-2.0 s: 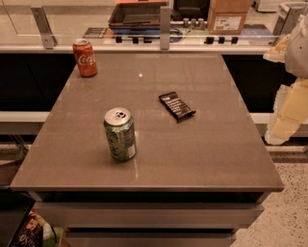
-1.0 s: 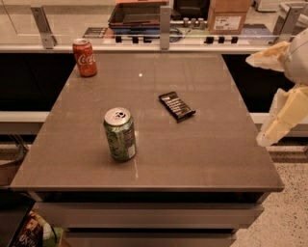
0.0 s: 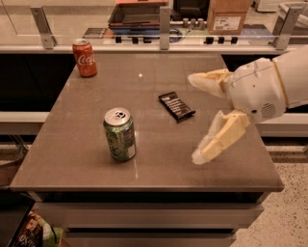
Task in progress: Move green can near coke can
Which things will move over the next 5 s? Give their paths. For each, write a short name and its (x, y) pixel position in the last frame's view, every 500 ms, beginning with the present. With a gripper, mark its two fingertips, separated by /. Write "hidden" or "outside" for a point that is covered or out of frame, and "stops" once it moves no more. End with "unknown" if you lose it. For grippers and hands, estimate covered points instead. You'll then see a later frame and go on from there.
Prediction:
robot gripper: (195, 160)/(189, 78) (163, 162)/(174, 85) (143, 158)/(164, 89) (136, 155)/(161, 92) (130, 155)/(158, 94) (124, 159)/(155, 96) (114, 164)/(148, 97) (107, 164)/(140, 99) (106, 154)/(132, 104) (105, 145)/(124, 110) (105, 139)/(122, 109)

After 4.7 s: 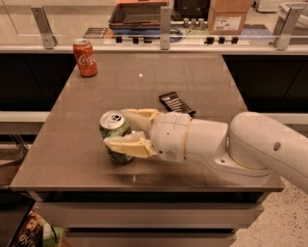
green soda can: (117, 137) (117, 133) (117, 130) (119, 118) (123, 91) (128, 64) (128, 47) (123, 46) (117, 50) (112, 53) (107, 57)
robot gripper: (105, 141)/(121, 111) (105, 137)/(122, 108) (106, 133)/(122, 105) (108, 120)/(124, 94) (112, 90)/(130, 68) (117, 61)/(135, 42) (118, 42)/(135, 27) (113, 42)/(130, 27) (107, 46)/(123, 31) (102, 50)/(117, 35) (97, 54)/(112, 40)

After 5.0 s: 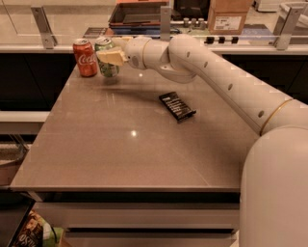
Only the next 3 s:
green soda can: (107, 57) (107, 60) (107, 63) (106, 65) stops
robot gripper: (97, 54)/(112, 40) (97, 57)/(112, 42) (97, 59)/(112, 45) (97, 61)/(112, 47) (95, 61)/(110, 47) (93, 64)/(112, 46) (89, 74)/(121, 41)

